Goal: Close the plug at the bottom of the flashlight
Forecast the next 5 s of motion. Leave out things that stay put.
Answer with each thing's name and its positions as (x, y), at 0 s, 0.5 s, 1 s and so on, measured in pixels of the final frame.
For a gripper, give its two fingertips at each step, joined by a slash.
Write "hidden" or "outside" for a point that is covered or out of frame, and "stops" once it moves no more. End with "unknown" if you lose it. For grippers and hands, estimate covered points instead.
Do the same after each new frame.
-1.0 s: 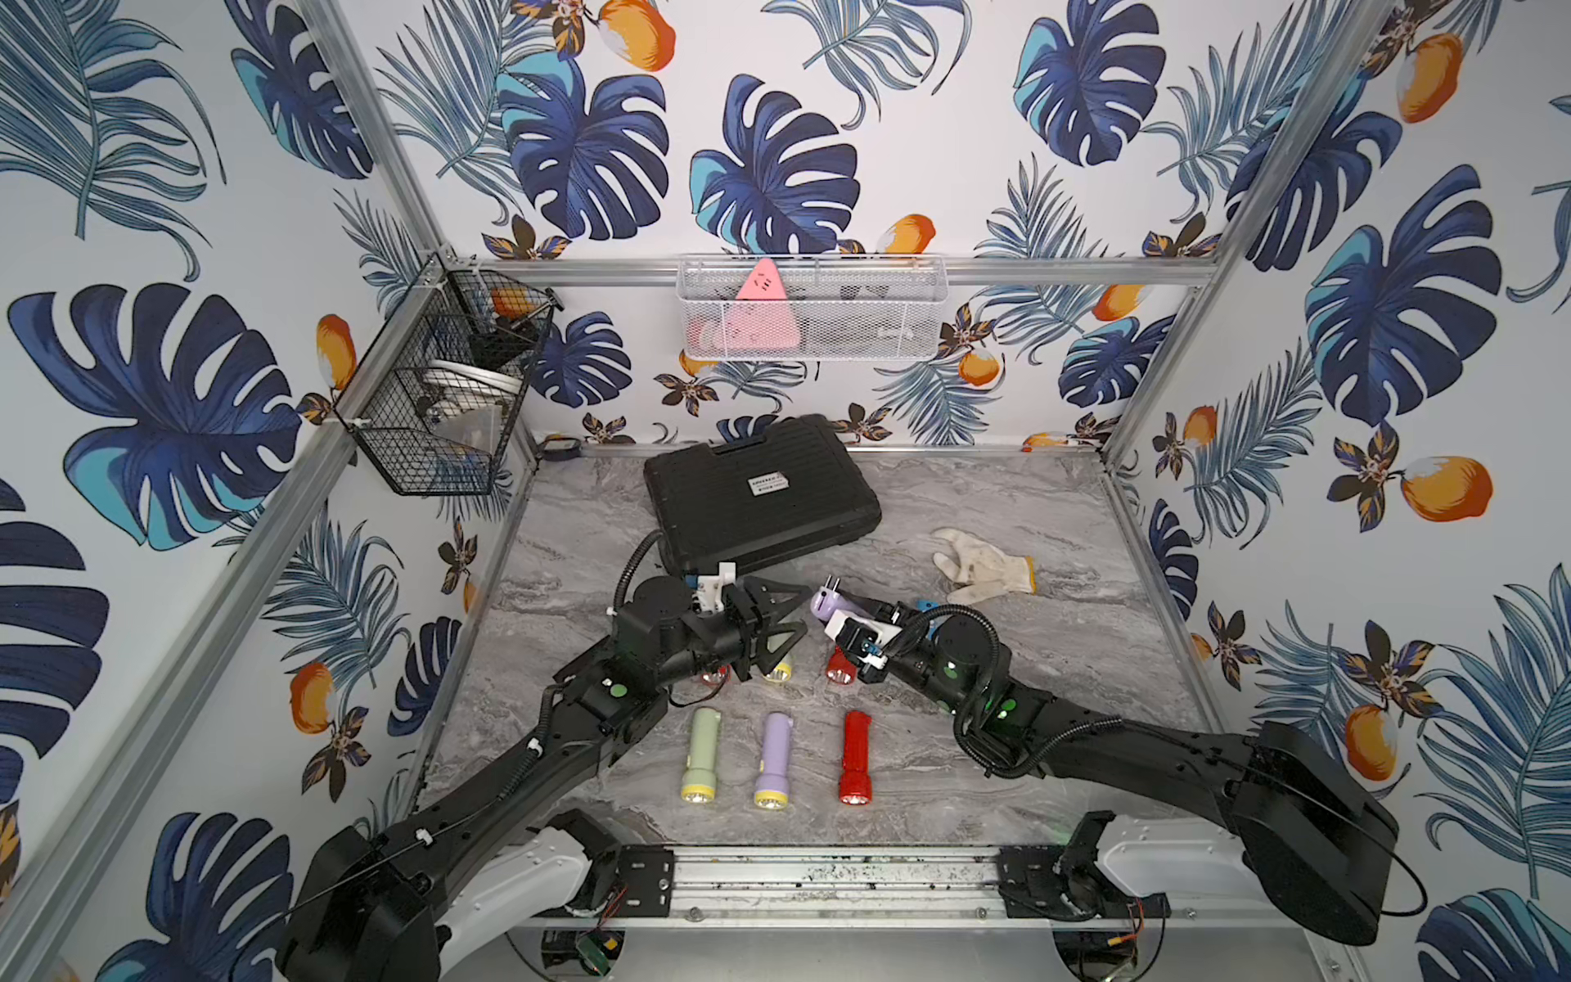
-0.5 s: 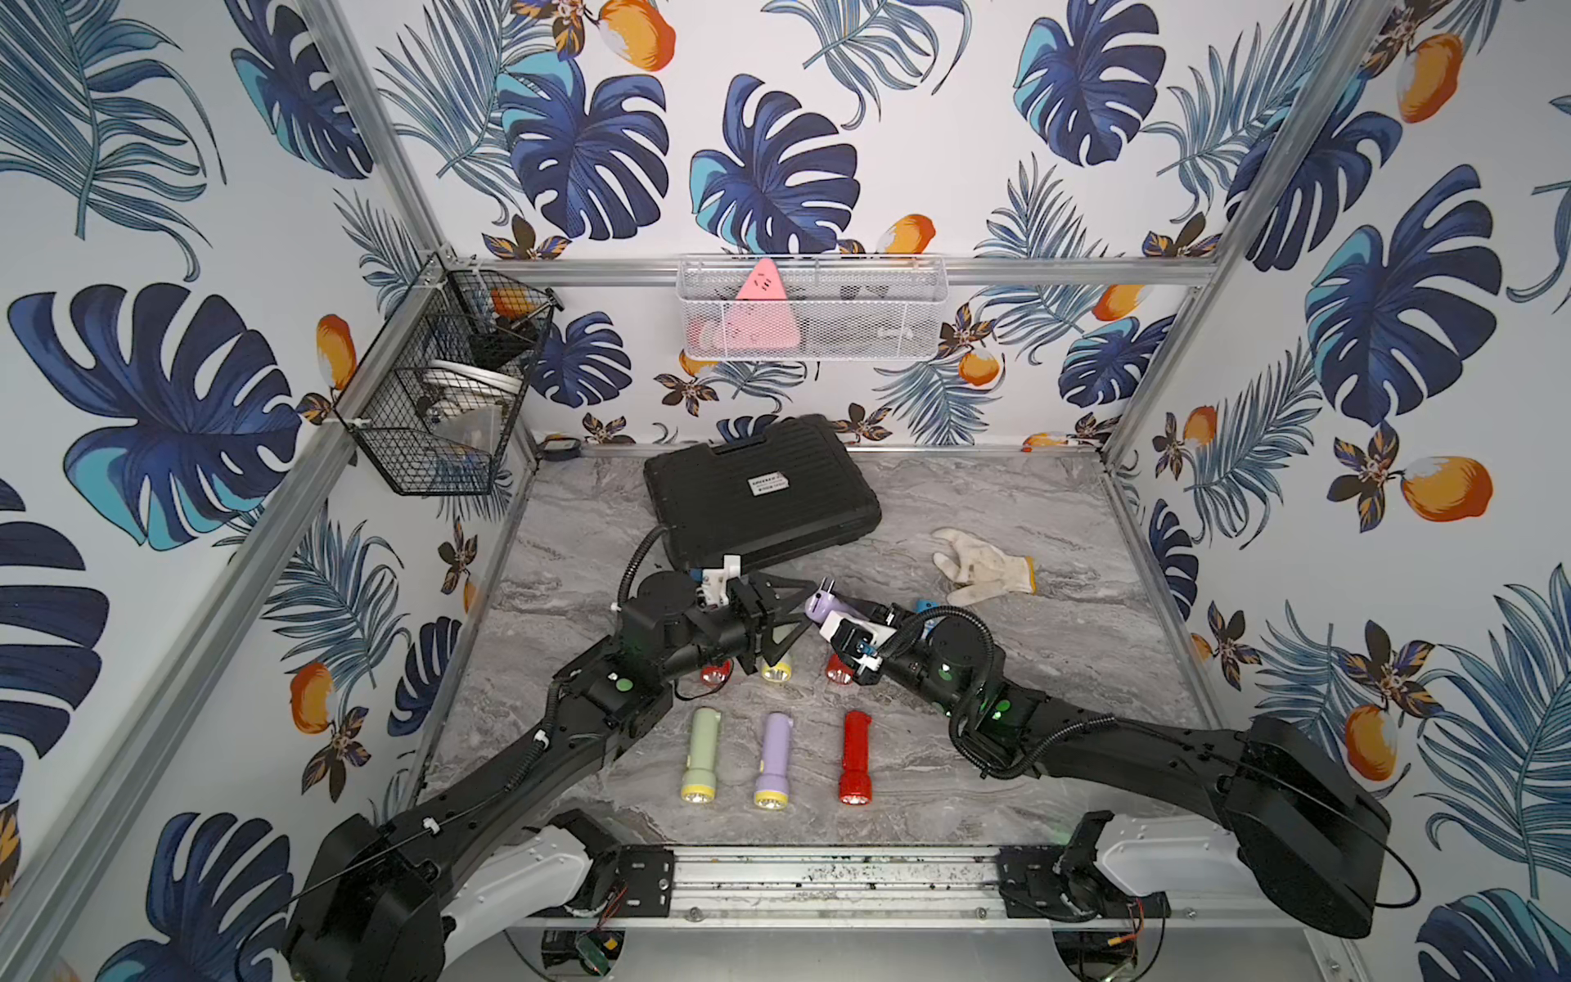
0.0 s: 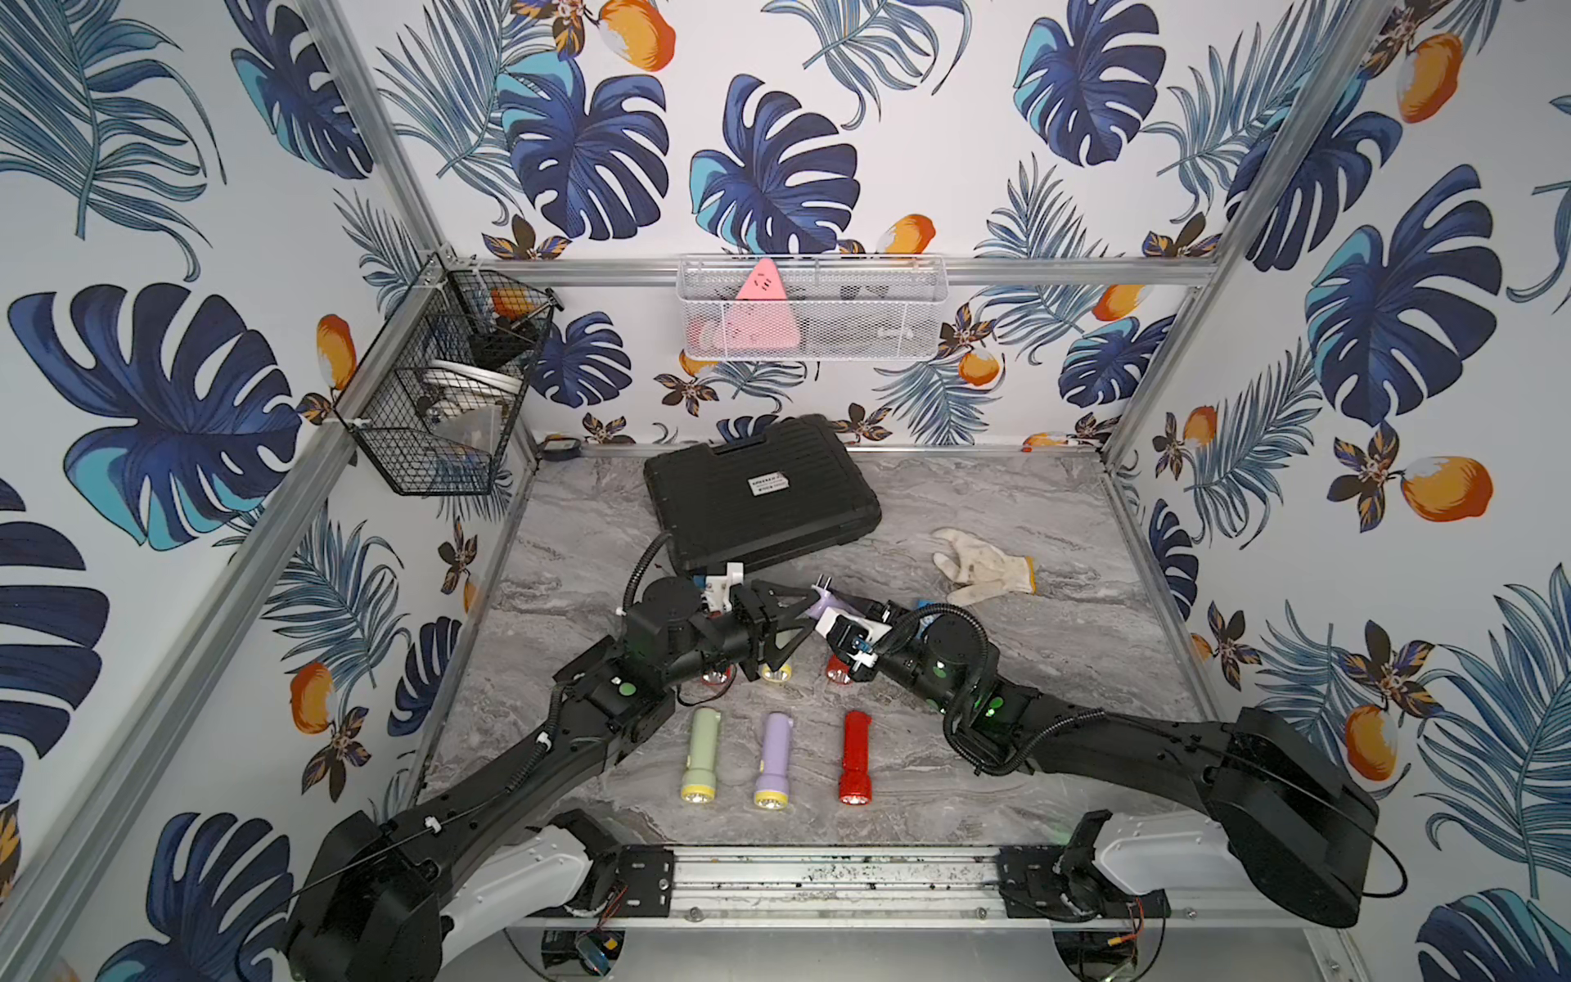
purple flashlight with yellow rim: (852, 624) (854, 624) (857, 622) (860, 619) (862, 618) (864, 621) (865, 620) (870, 613) (871, 611) (884, 612) (920, 616)
robot's left gripper: (814, 624)/(818, 596) (817, 620)/(821, 593) (818, 617)/(821, 592) (821, 614)/(825, 593) (824, 611)/(826, 594) (828, 614)/(832, 588) (828, 615)/(833, 590) (829, 606)/(831, 596) (831, 602)/(831, 599) (790, 606)/(792, 602) (729, 584)/(788, 594)
robot's right gripper: (813, 614)/(826, 591) (815, 614)/(829, 590) (818, 614)/(832, 591) (820, 610)/(835, 587) (824, 607)/(839, 585) (825, 610)/(840, 587) (825, 611)/(839, 588) (831, 603)/(846, 581) (835, 599)/(851, 577) (849, 594)/(868, 573) (904, 597)/(930, 590)

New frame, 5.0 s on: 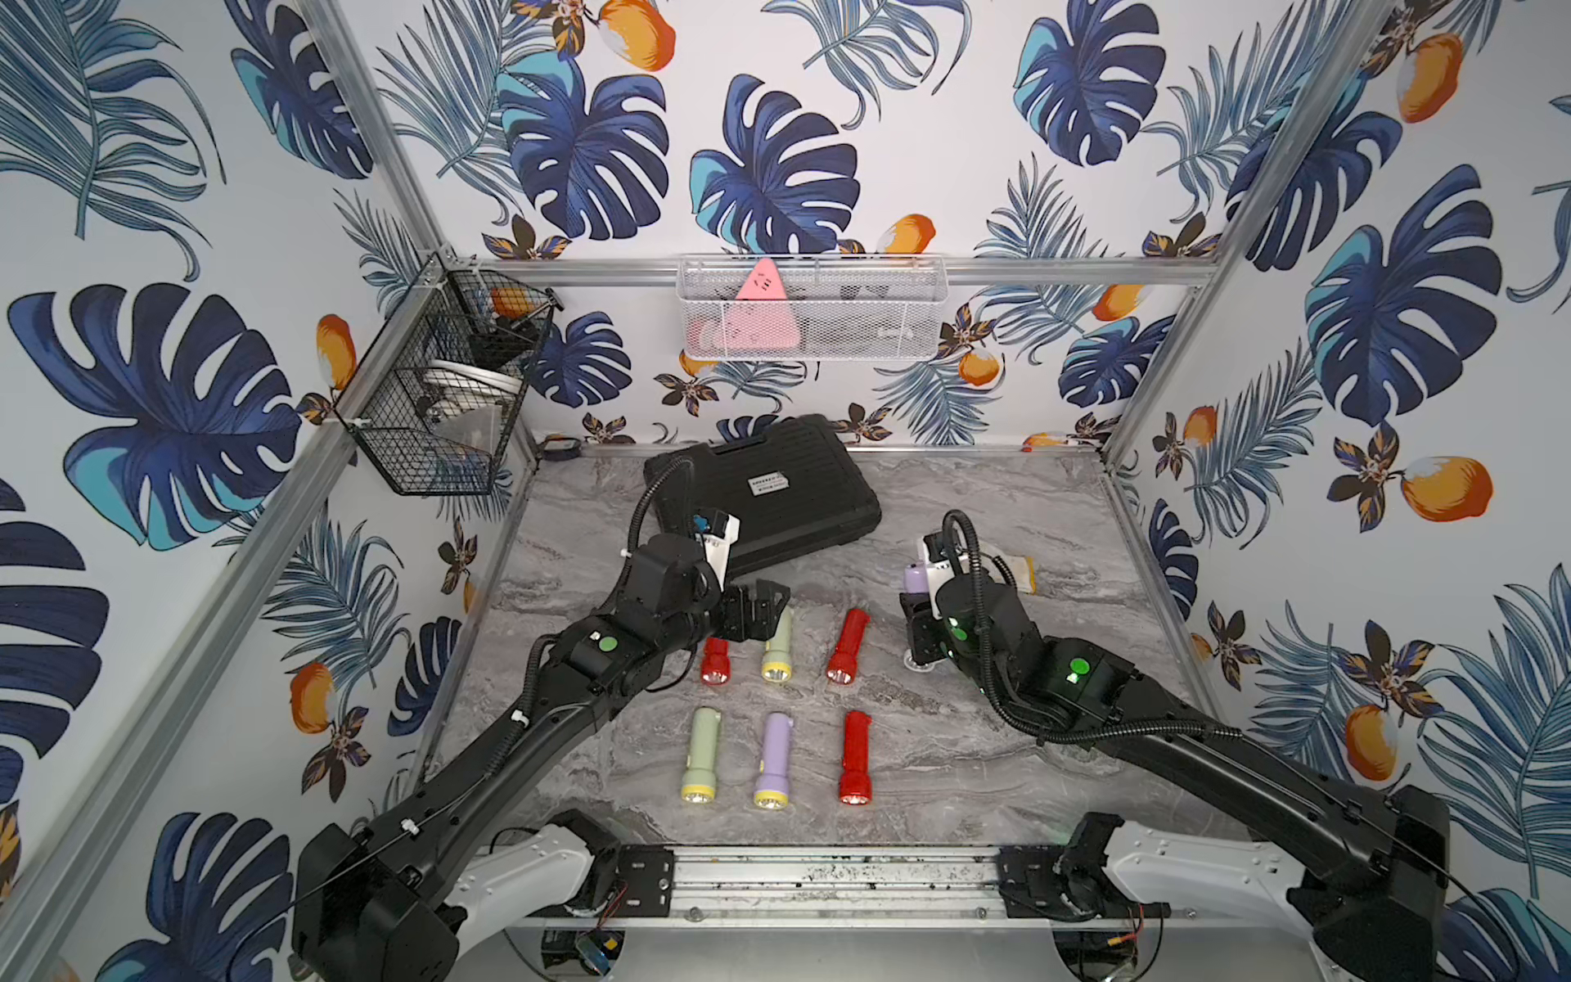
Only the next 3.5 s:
purple flashlight with yellow rim: (920, 616) (947, 680) (935, 734) stops
robot's left gripper: (729, 584)/(788, 594) (695, 582)/(758, 600) (688, 581)/(751, 599) (688, 584)/(751, 601) (683, 584)/(747, 601) (660, 595)/(723, 608) (621, 606)/(682, 612) (626, 600)/(683, 604)
robot's right gripper: (904, 597)/(930, 590) (931, 663)/(955, 665) (920, 720)/(943, 724) (912, 726)/(941, 732) (928, 624)/(987, 636) (1037, 617)/(1096, 640) (1035, 601)/(1092, 624) (1024, 604)/(1082, 623)

